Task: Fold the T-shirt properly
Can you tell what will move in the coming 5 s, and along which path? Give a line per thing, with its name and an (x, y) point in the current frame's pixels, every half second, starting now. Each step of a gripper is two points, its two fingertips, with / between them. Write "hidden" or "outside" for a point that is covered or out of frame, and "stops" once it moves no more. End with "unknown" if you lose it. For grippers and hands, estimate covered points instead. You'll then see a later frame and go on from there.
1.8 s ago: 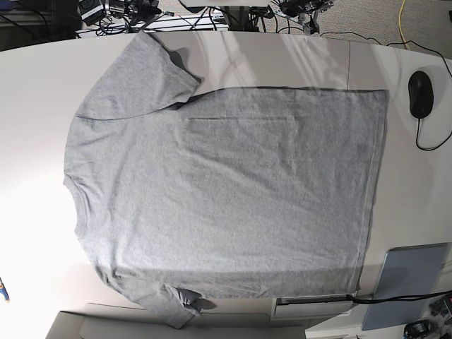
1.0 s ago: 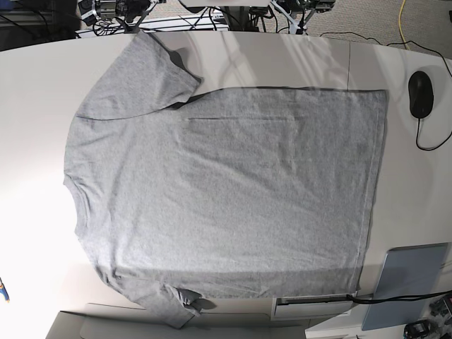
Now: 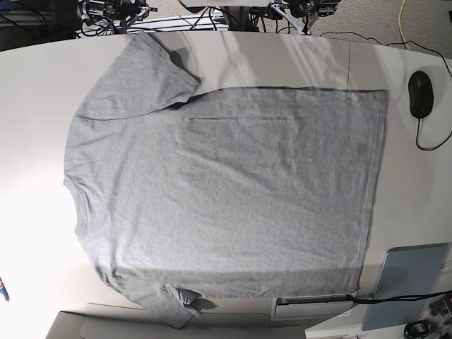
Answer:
robot's left gripper: (293, 15)/(272, 15) (291, 12)/(274, 12) (306, 1)/(288, 1) (332, 3)/outside (373, 61)/(353, 44) (384, 104)/(367, 84) (376, 108)/(364, 88) (379, 114)/(368, 94) (373, 117)/(367, 104) (370, 108)/(370, 107) (371, 108)/(370, 107)
robot's right gripper: (149, 9)/(140, 9) (147, 4)/(139, 3) outside outside (86, 15)/(76, 24) (78, 52)/(67, 61) (81, 50)/(65, 64) (79, 57)/(63, 72) (75, 57)/(59, 71) (85, 62)/(76, 80) (104, 69)/(98, 86)

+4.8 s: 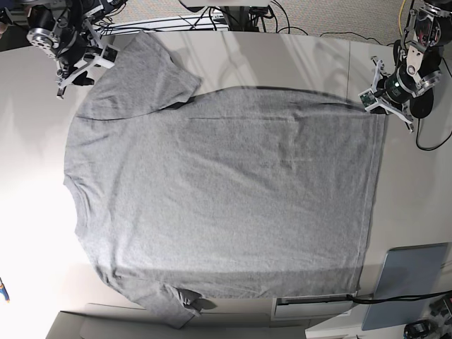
grey T-shirt: (215, 187) (215, 188) (214, 188) (213, 176) (211, 160) (209, 143) (210, 168) (210, 173) stops
robot's left gripper: (371, 108)/(370, 107) (371, 108)/(370, 107) (369, 108)/(368, 107) (369, 85)/(369, 84) (378, 59)/(378, 57) (381, 55)/(380, 54) (387, 102)/(386, 101) (384, 129)/(383, 128) (386, 132)/(385, 131) (380, 144)/(379, 144) (373, 160)/(372, 160)
robot's right gripper: (93, 65)/(87, 82) (112, 82)/(107, 99) (109, 93)/(108, 94) (79, 73)/(78, 74) (77, 37)/(76, 39) (62, 53)/(61, 55) (70, 107)/(69, 109) (70, 133)/(69, 135) (81, 149)/(80, 151) (76, 152)/(75, 154) (74, 152)/(73, 153)

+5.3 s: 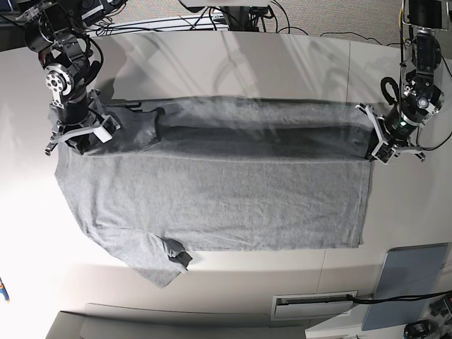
grey T-shirt: (210, 177) (210, 177) (210, 177) (210, 154) (210, 132) (209, 124) stops
robot's left gripper: (372, 161)/(371, 161) (378, 162)/(360, 151) (347, 141)/(347, 141) (347, 116)/(347, 116) (356, 71)/(356, 71) (355, 72)/(355, 72) (390, 149)/(373, 144) (390, 179)/(376, 178) (378, 194)/(364, 195) (370, 193)/(356, 193) (362, 191)/(361, 191)
robot's right gripper: (78, 149)/(77, 150) (74, 151)/(64, 159) (80, 129)/(80, 129) (82, 100)/(82, 100) (83, 65)/(82, 65) (67, 72)/(66, 72) (64, 132)/(51, 136) (83, 157)/(69, 160) (89, 176)/(76, 179) (89, 177)/(76, 180) (84, 199)/(71, 202)

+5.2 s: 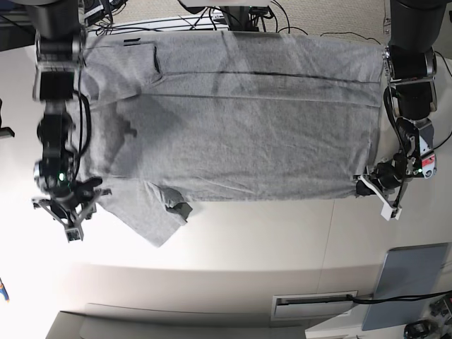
grey T-shirt: (210, 122) (212, 120) (211, 115) (211, 110) (214, 98) (217, 85) (216, 84) stops
robot's left gripper: (362, 191)/(361, 191) (360, 189)/(359, 189) (355, 188)/(353, 188) (365, 187)/(364, 187) (377, 137)/(376, 137) (373, 120)/(372, 120) (373, 118)/(372, 118) (376, 115)/(375, 115) (376, 109)/(374, 109) (377, 104)/(375, 104) (388, 108)/(372, 103)
robot's right gripper: (91, 211)/(78, 214) (110, 202)/(99, 204) (104, 201)/(103, 201) (78, 209)/(77, 209) (71, 149)/(70, 150) (60, 104)/(60, 105) (65, 83)/(64, 83) (66, 77)/(65, 77) (65, 71)/(64, 71) (63, 64)/(62, 65) (74, 70)/(59, 76)

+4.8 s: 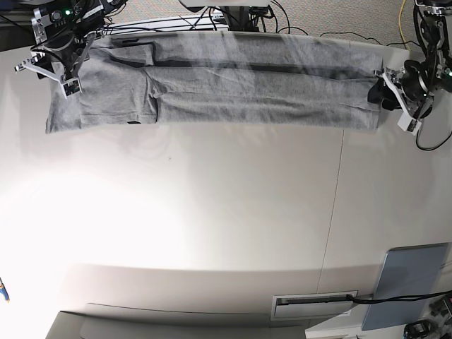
grey T-shirt: (216, 81) (216, 81) (219, 82) (227, 84) (214, 84) (205, 83) (198, 83) (191, 83) stops
robot's left gripper: (385, 108)/(371, 102) (388, 101)/(372, 98) (372, 94)/(369, 93) (396, 112)/(392, 111) (325, 103)/(321, 101) (247, 95)/(242, 93) (230, 86)/(226, 83) (221, 104)/(202, 88) (223, 97)/(222, 96) (198, 134)/(190, 126) (201, 129)/(187, 113)
robot's right gripper: (71, 64)/(56, 70) (76, 79)/(61, 85) (77, 85)/(62, 91) (79, 88)/(63, 94) (79, 90)/(64, 96) (79, 90)/(64, 96) (79, 90)/(64, 96) (79, 90)/(64, 96) (79, 90)/(64, 96) (70, 88)/(55, 93) (63, 75)/(45, 77)

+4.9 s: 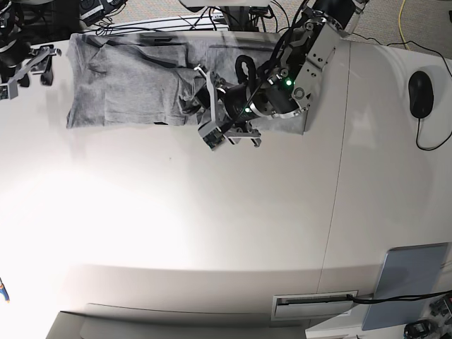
grey T-shirt: (189, 83) (189, 83) (189, 83) (189, 82) (189, 82) (194, 83) (167, 81) (136, 85) (146, 86) (166, 86) (185, 86)
robot's left gripper: (202, 131)/(188, 115) (202, 121)/(188, 104) (202, 121)/(188, 105) (205, 118)/(191, 102) (206, 119)/(192, 102) (206, 116)/(192, 99) (221, 110)/(208, 94) (244, 107)/(229, 94) (242, 108)/(227, 95) (242, 108)/(228, 95) (251, 114)/(236, 101)
robot's right gripper: (56, 78)/(36, 81) (82, 85)/(69, 83) (98, 87)/(85, 85) (105, 84)/(92, 83) (121, 86)/(109, 85) (138, 89)/(126, 89) (119, 88)/(117, 88) (65, 100)/(62, 100) (160, 104)/(157, 105) (208, 94)/(205, 96) (254, 92)/(240, 105)

